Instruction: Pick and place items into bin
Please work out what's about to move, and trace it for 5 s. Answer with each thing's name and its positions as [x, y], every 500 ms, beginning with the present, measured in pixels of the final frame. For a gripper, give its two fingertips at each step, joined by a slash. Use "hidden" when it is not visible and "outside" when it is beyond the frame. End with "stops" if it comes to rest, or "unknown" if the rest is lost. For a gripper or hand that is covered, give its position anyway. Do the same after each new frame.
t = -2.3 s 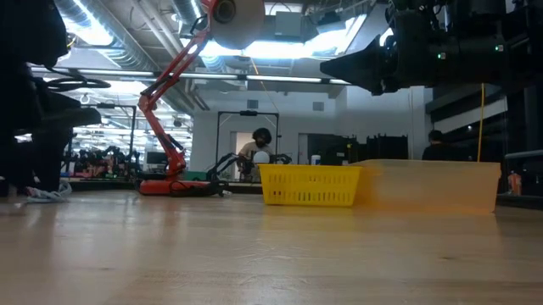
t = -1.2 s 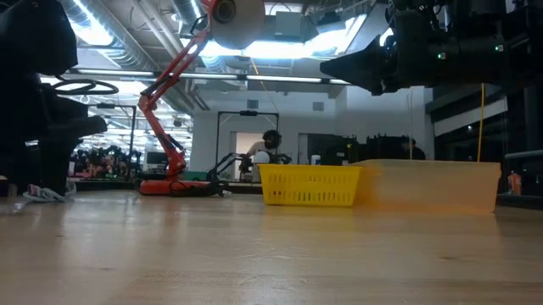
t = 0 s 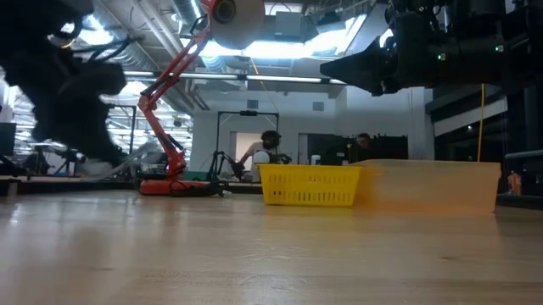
white coiled cable with plug: [116, 164] [159, 105] [202, 46] [229, 43] [252, 55] [273, 71] [308, 105] [309, 135] [305, 148] [303, 158] hidden
robot's left gripper: [112, 167]/[113, 167] [170, 110]/[170, 109] [201, 45]/[200, 44] [221, 52]/[220, 52] [249, 68]/[248, 67] [267, 78]/[267, 78] [299, 114]/[299, 114] [310, 135]/[310, 135] [294, 143]/[295, 144] [289, 155]/[289, 156] [290, 160]/[291, 162]
robot's right gripper: [319, 75]/[319, 75] [319, 75]/[319, 75] [319, 77]/[319, 77] [318, 79]/[318, 79] [318, 76]/[318, 77] [349, 73]/[349, 73] [355, 69]/[355, 69] stops

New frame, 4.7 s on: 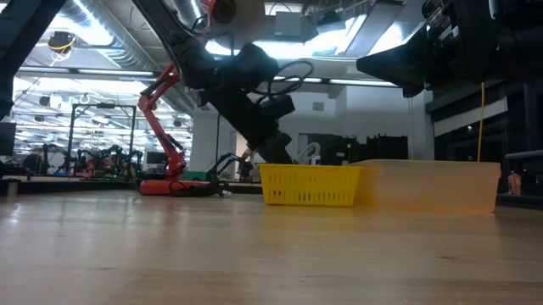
robot's left gripper: [289, 162]/[289, 162] [291, 157]/[294, 160] [296, 109]/[297, 110] [245, 79]/[245, 79] [189, 59]/[189, 59] [166, 62]/[166, 62] [162, 69]/[162, 69] [159, 74]/[159, 74] [149, 78]/[149, 78] stops
robot's right gripper: [355, 71]/[355, 71] [355, 72]/[355, 73] [355, 79]/[355, 79] [356, 89]/[356, 89] [352, 78]/[352, 78] [377, 50]/[377, 51] [412, 46]/[412, 47] [427, 49]/[426, 49] [429, 52]/[429, 53] [436, 57]/[436, 57] [438, 68]/[437, 68]

